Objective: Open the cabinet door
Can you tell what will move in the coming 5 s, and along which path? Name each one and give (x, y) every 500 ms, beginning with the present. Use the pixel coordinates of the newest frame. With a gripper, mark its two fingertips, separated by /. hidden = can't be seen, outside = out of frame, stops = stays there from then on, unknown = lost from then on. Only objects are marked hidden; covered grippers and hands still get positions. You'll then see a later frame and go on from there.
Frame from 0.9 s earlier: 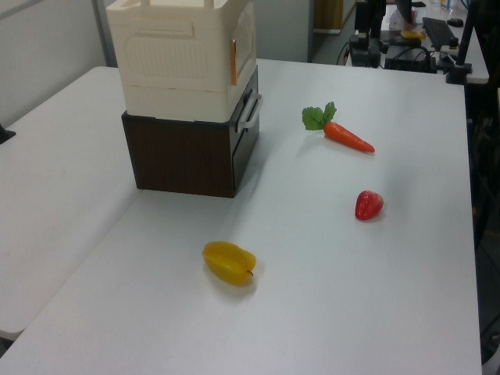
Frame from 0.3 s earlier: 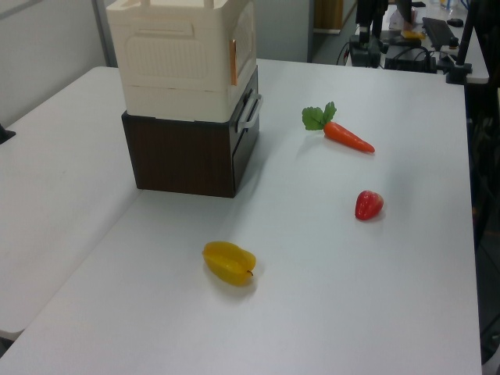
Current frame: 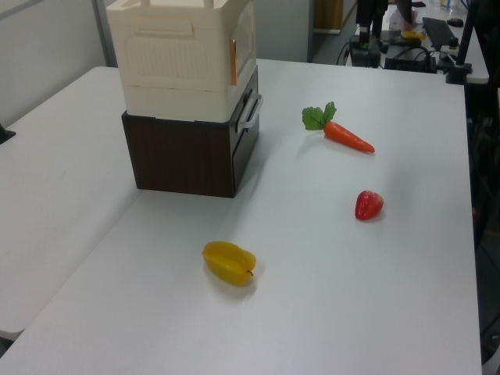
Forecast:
cream cabinet door with orange handle: (243, 45) (243, 45) (243, 45) (243, 45) (243, 45) (243, 45) (242, 45) (242, 45) (246, 46) (265, 43) (285, 37)
gripper: (377, 35)/(365, 45) (376, 35)/(365, 45) (355, 37)/(346, 45) (305, 37)/(297, 47) (268, 50)/(261, 62) (252, 61)/(246, 71) (237, 64)/(232, 71) (233, 70)/(232, 72) (243, 71)/(241, 73) (285, 66)/(283, 68) (338, 66)/(331, 76)

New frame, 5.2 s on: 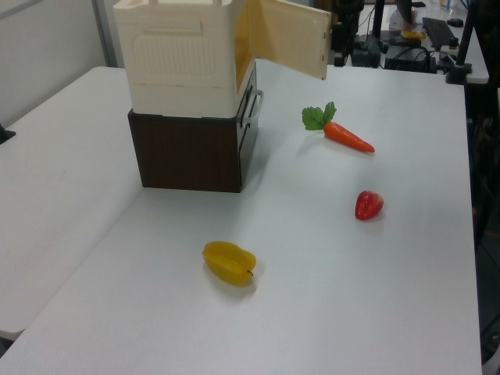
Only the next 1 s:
gripper: (350, 55)/(340, 68) (383, 26)/(371, 37) (388, 32)/(376, 44)

